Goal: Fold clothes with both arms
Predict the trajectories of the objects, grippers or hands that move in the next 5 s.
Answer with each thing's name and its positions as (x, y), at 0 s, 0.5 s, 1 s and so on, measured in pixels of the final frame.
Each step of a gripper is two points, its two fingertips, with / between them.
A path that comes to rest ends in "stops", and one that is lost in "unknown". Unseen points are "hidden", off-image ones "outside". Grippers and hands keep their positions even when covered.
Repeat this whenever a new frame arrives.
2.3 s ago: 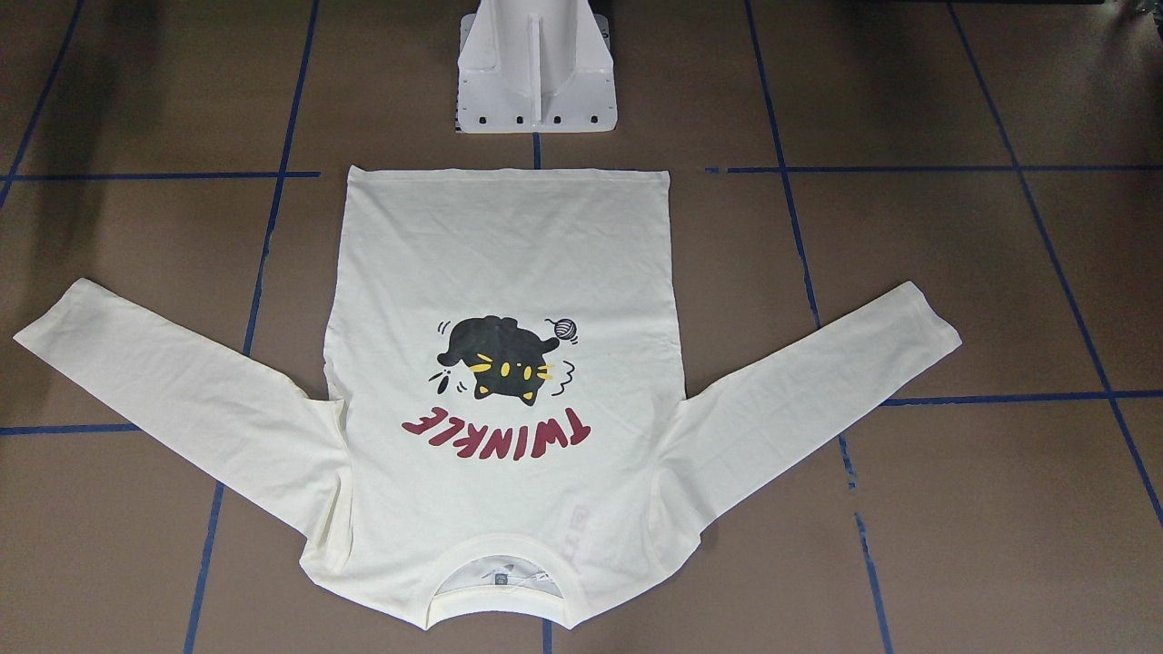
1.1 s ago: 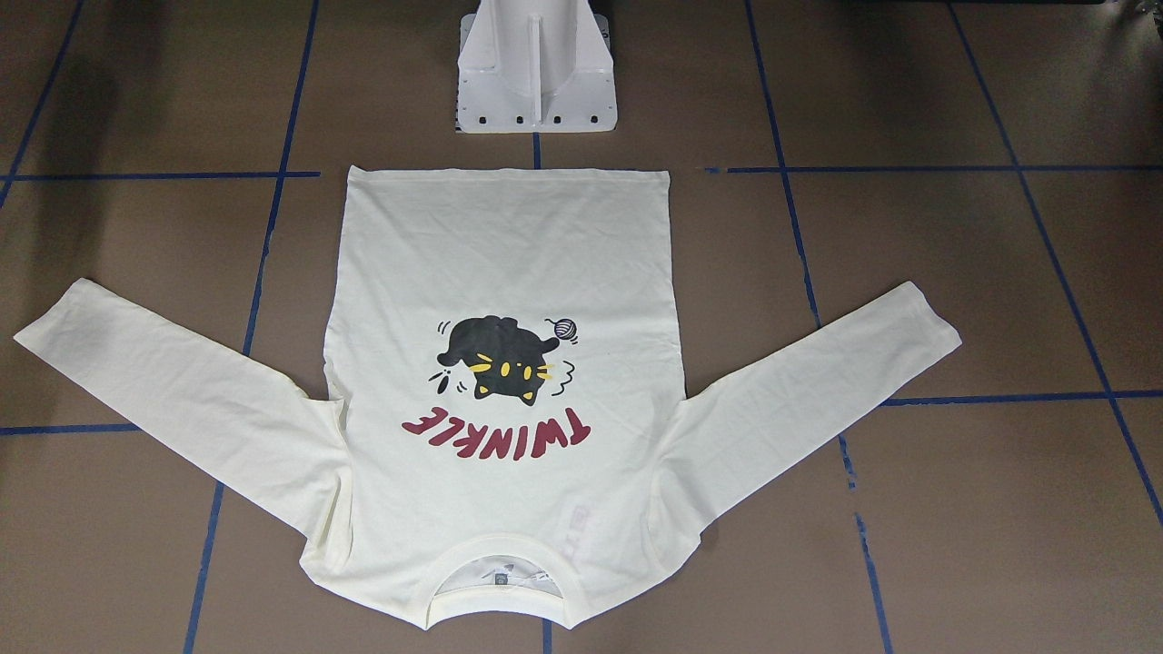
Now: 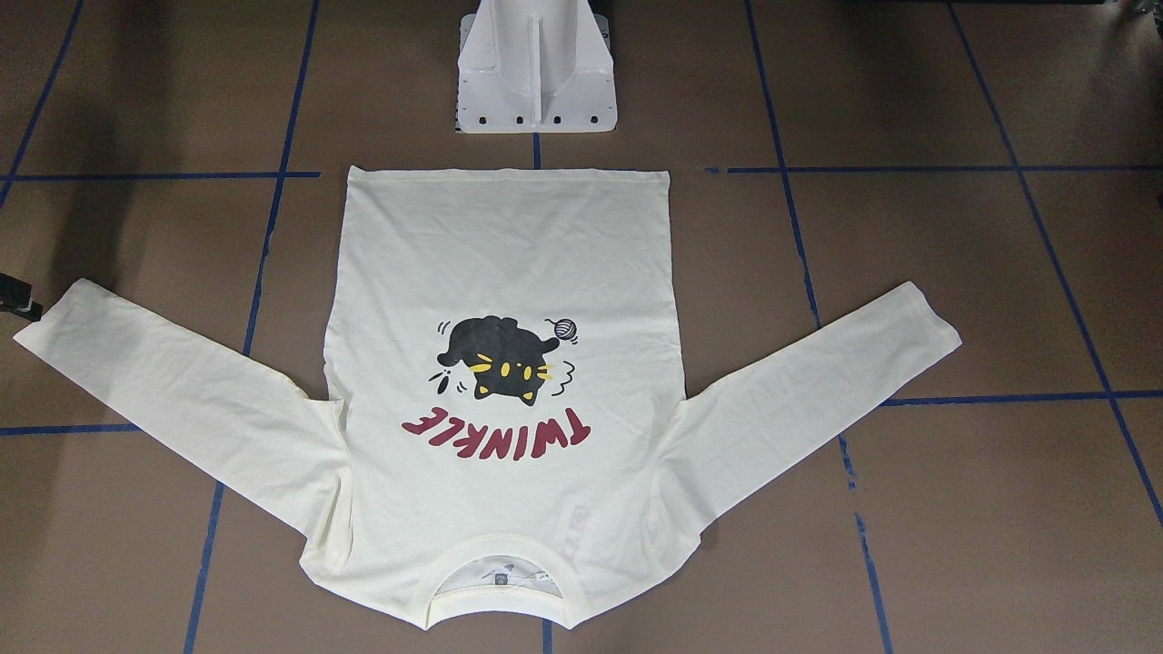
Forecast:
white long-sleeve shirt: (500, 394) (500, 394) (500, 394) (500, 394) (500, 394) (499, 393) (504, 393) (521, 396) (538, 399) stops
robot's left gripper: outside outside outside outside outside outside outside outside outside outside/(1161, 199) (1128, 249)/(1070, 228)
robot's right gripper: (34, 313)/outside (61, 332)/outside (64, 335)/outside (68, 336)/(2, 341) (68, 339)/(5, 342) (55, 338)/(24, 339) (52, 339)/(51, 339) (211, 345)/(210, 345) (513, 377)/(511, 377) (694, 357)/(663, 356) (704, 328)/(636, 327)

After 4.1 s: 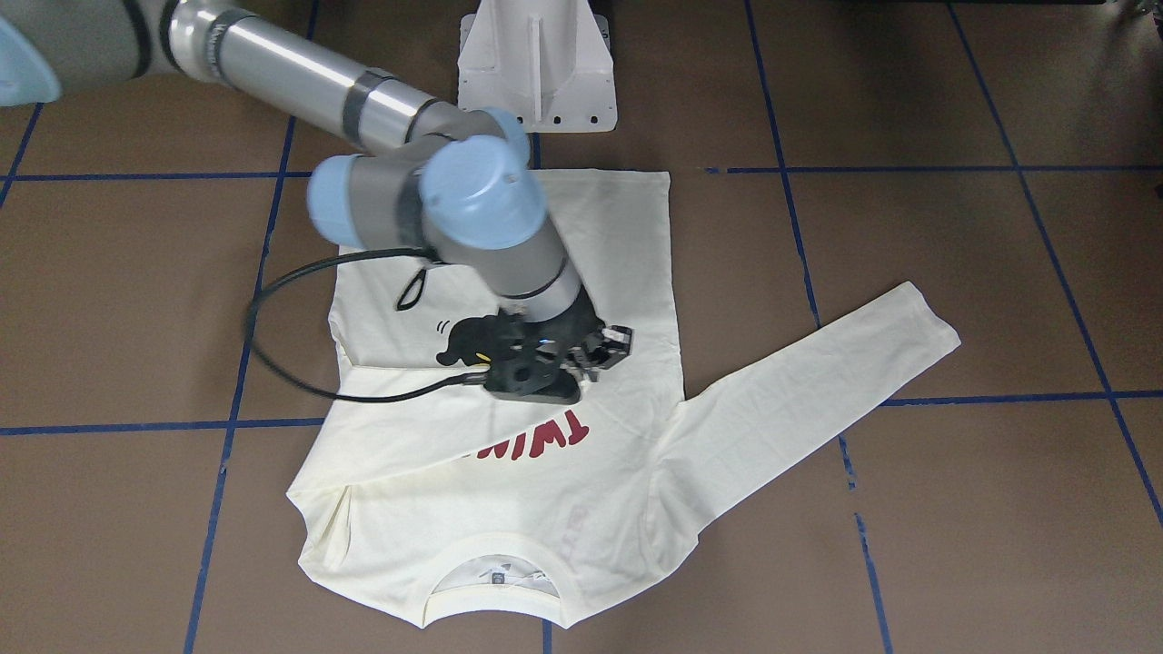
white long-sleeve shirt: (541, 400) (543, 399) (545, 398) (547, 398) (547, 398) (546, 398) (540, 398) (525, 398) (510, 398) (498, 398) (498, 398)
robot's left gripper: outside outside/(1151, 199) (1100, 262)/(1043, 246) (1011, 319)/(955, 314) (970, 335)/(924, 331) (946, 340)/(924, 338) (909, 326)/(907, 325) (786, 295)/(784, 295) (492, 271)/(489, 271) (363, 287)/(359, 287) (418, 300)/(362, 299)
robot's right gripper: (579, 378)/(577, 378) (708, 351)/(668, 350) (671, 320)/(604, 319) (468, 300)/(410, 297) (406, 295)/(350, 290) (404, 296)/(349, 292) (391, 294)/(337, 290) (254, 287)/(199, 286) (126, 278)/(67, 284) (96, 276)/(38, 282) (150, 268)/(92, 273)

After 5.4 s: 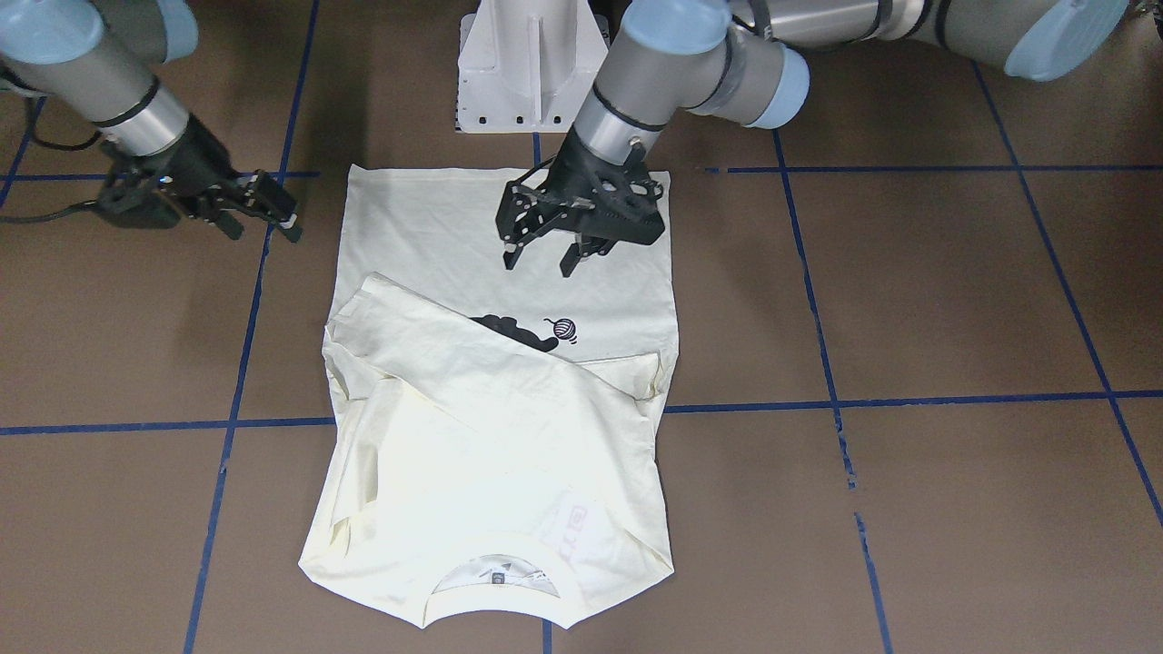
robot's left gripper: (553, 278)/(499, 271) (647, 236)/(605, 228) (660, 244)/(616, 237) (661, 248)/(618, 242) (658, 247)/(614, 241) (645, 232)/(606, 231) (669, 198)/(633, 202) (678, 187)/(645, 192) (683, 183)/(653, 188) (678, 180)/(654, 184) (664, 180)/(663, 180)
robot's right gripper: (287, 243)/(232, 242) (398, 187)/(353, 183) (389, 179)/(349, 172) (379, 181)/(343, 172) (362, 179)/(359, 178) (363, 170)/(362, 170) stops

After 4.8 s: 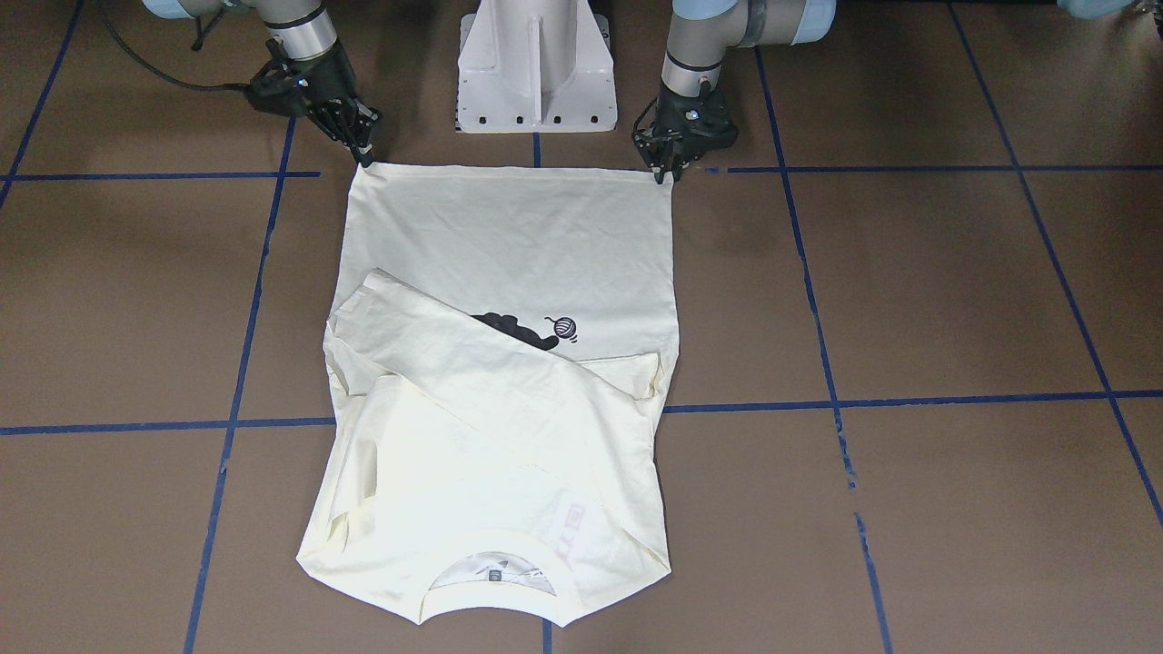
white long-sleeve shirt: (498, 396) (504, 378) (511, 360) (514, 372) (518, 384) (518, 406) (518, 422) stops
robot's left gripper: (666, 182)/(665, 182) (661, 166)/(660, 166) (657, 113)/(655, 113) (660, 100)/(658, 100) (693, 206)/(691, 206) (710, 328)/(708, 328) (716, 416)/(715, 416) (736, 440)/(734, 440) (739, 455)/(736, 455) (745, 457)/(725, 461) (740, 449)/(710, 454)
robot's right gripper: (369, 169)/(367, 169) (368, 164)/(366, 164) (356, 135)/(355, 135) (350, 139)/(348, 138) (366, 237)/(365, 237) (333, 357)/(332, 357) (321, 456)/(319, 456) (317, 484)/(316, 483) (318, 488)/(316, 487) (341, 491)/(320, 482) (349, 411)/(320, 400)

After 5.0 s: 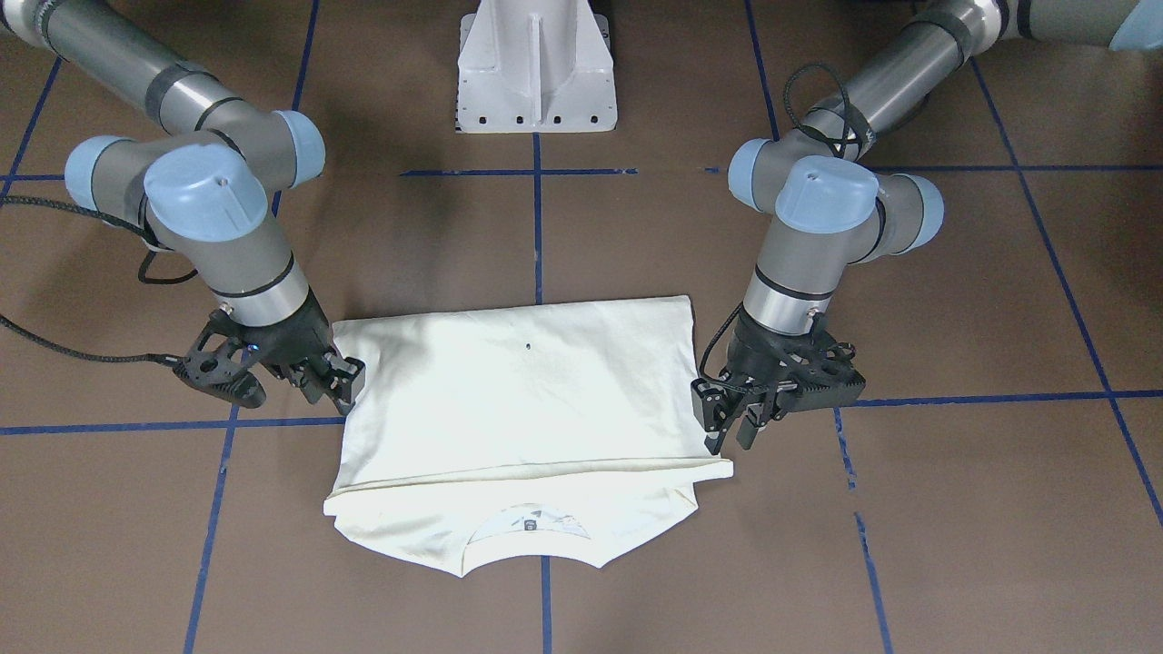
white long-sleeve shirt: (523, 429) (523, 429) (523, 429) (521, 427) (509, 415) (490, 389) (438, 298) (411, 251) stops
robot's left gripper: (741, 449)/(710, 454) (753, 453)/(722, 457) (758, 453)/(728, 459) (758, 454)/(727, 459) (759, 454)/(728, 459) (755, 452)/(724, 458) (733, 434)/(701, 439) (655, 340)/(619, 344) (609, 257)/(577, 266) (598, 234)/(568, 244) (595, 242)/(565, 251)
robot's right gripper: (347, 421)/(322, 411) (359, 340)/(328, 326) (357, 342)/(327, 328) (355, 345)/(329, 332) (344, 337)/(343, 337) (332, 246)/(332, 246) (350, 75)/(349, 75) (377, 71)/(338, 66) (359, 147)/(309, 134) (347, 173)/(298, 158) (343, 178)/(295, 163)

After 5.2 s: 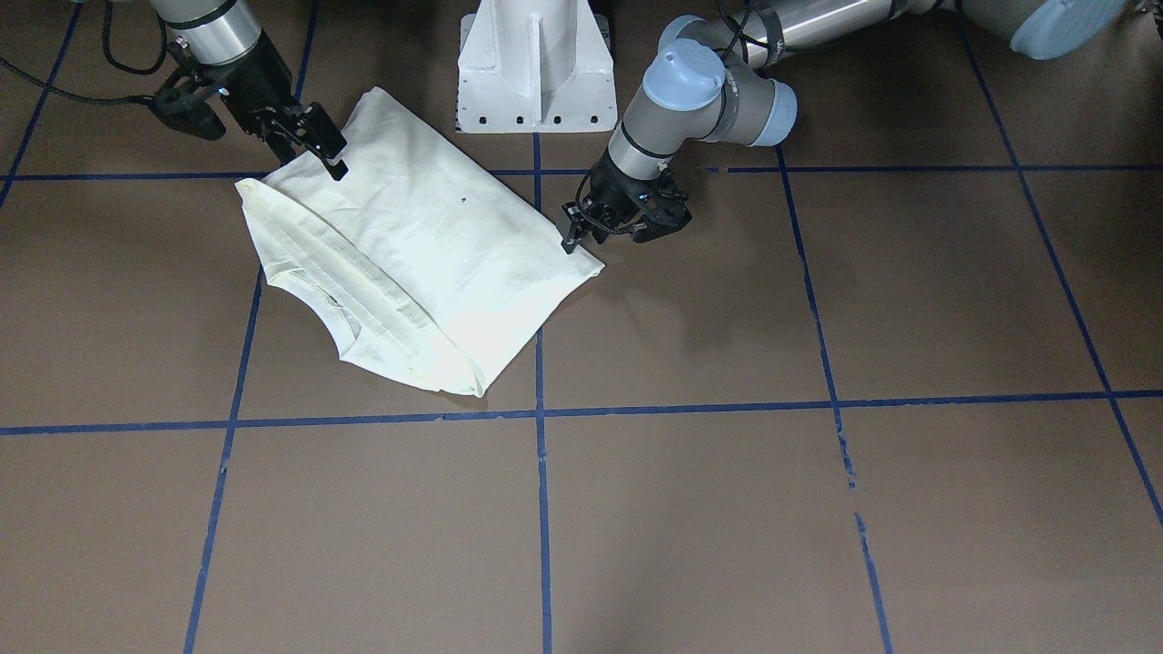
white long-sleeve shirt: (411, 251) (411, 251) (440, 285) (490, 343) (538, 400) stops
robot's left gripper: (593, 246)/(565, 254) (587, 255)/(570, 261) (594, 280)/(593, 281) (641, 421)/(641, 421) (654, 498)/(646, 501) (696, 389)/(657, 396) (699, 381)/(660, 387) stops
robot's right gripper: (341, 180)/(293, 165) (340, 181)/(292, 166) (342, 181)/(293, 166) (349, 183)/(301, 168) (383, 205)/(334, 191) (460, 253)/(405, 240) (489, 264)/(428, 263) (463, 264)/(404, 266) (410, 245)/(348, 251) (446, 244)/(385, 240) (461, 245)/(417, 231)

